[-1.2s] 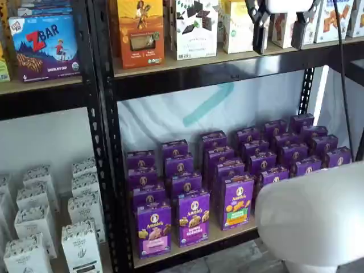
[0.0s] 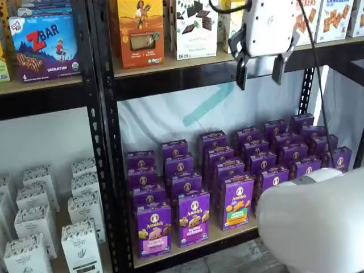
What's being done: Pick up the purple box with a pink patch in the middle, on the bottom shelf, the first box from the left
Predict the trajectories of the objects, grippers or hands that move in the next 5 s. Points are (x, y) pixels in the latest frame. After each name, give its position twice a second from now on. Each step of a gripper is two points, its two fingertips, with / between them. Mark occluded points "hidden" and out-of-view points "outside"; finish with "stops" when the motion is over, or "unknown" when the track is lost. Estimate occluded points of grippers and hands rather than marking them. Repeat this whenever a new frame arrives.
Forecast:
white gripper with black fingers: (242, 89)/(278, 84) (231, 117)/(265, 111) (221, 143)/(252, 138) (211, 166)/(241, 160) (203, 187)/(231, 181) (197, 201)/(225, 195) (190, 212)/(218, 206) (180, 224)/(208, 217) (173, 225)/(200, 219) (168, 219)/(194, 213) (164, 214)/(189, 209)

